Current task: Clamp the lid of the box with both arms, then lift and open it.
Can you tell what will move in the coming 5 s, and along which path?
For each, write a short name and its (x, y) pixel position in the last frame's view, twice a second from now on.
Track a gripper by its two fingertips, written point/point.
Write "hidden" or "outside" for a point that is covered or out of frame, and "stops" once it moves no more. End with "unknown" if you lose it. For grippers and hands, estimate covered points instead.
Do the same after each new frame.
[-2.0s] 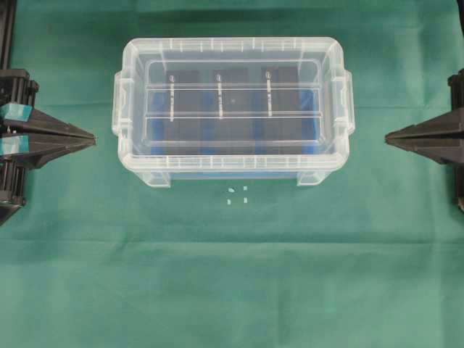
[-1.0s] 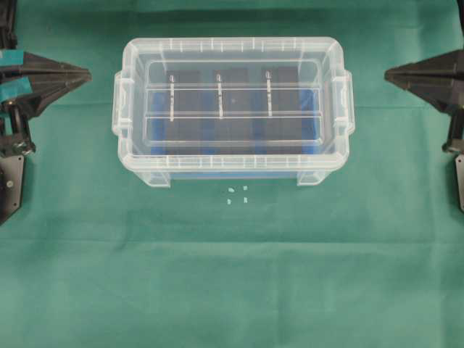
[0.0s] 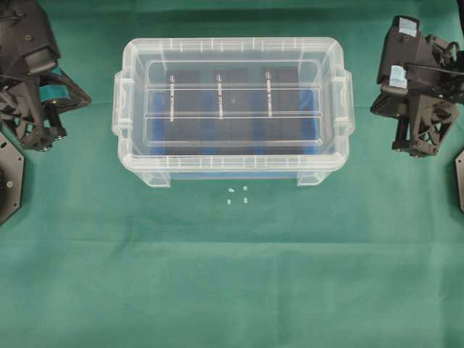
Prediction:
clear plastic lid: (233, 103) (233, 103) (233, 103) (233, 103) (232, 102) (232, 101) (231, 98) (230, 92) (230, 111) (229, 167) (229, 223)
robot's left gripper: (88, 96)/(88, 97) (85, 110)/(85, 111) (85, 112)/(86, 113) (104, 110)/(104, 111) (118, 107)/(118, 108) (115, 107)/(115, 108) (110, 101)/(110, 102) (106, 94)/(106, 95) (104, 110)/(104, 111) (101, 169)/(101, 170) (102, 224)/(102, 225)
robot's right gripper: (377, 101)/(377, 99) (386, 95)/(387, 92) (391, 95)/(391, 92) (361, 88)/(361, 86) (348, 87)/(348, 84) (347, 86)/(347, 84) (347, 81)/(347, 79) (350, 67)/(351, 65) (350, 84)/(350, 81) (351, 135)/(351, 132) (353, 192)/(353, 189)

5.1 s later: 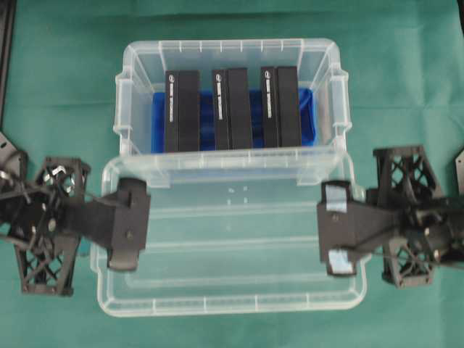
clear plastic lid: (229, 232) (229, 242) (228, 248) (228, 253) (229, 254) (230, 256) (231, 253) stops
robot's left gripper: (102, 231)/(102, 232) (103, 243)/(103, 244) (113, 249)/(113, 250) (123, 254)/(123, 255) (128, 255)/(128, 255) (126, 254)/(126, 254) (114, 243)/(114, 244) (108, 241)/(108, 242) (113, 243)/(113, 244) (118, 215)/(118, 216) (116, 188)/(116, 189)
robot's right gripper: (353, 199)/(353, 196) (351, 211)/(352, 208) (342, 220)/(342, 217) (331, 239)/(331, 236) (329, 245)/(330, 243) (331, 244)/(332, 241) (348, 241)/(348, 238) (349, 240)/(349, 238) (347, 229)/(347, 226) (346, 206)/(346, 203) (349, 169)/(349, 166)

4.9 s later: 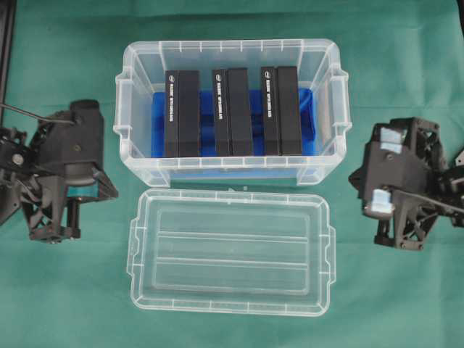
robot's left gripper: (117, 192)/(117, 193) (119, 178)/(118, 179) (105, 150)/(105, 151) (93, 144)/(93, 145) (87, 143)/(87, 144) stops
robot's right gripper: (349, 175)/(350, 172) (345, 156)/(346, 153) (363, 139)/(363, 136) (383, 133)/(384, 130) (386, 135)/(386, 132) (386, 135)/(386, 132) (385, 136)/(385, 133) (384, 136)/(384, 133) (381, 139)/(381, 136) stops

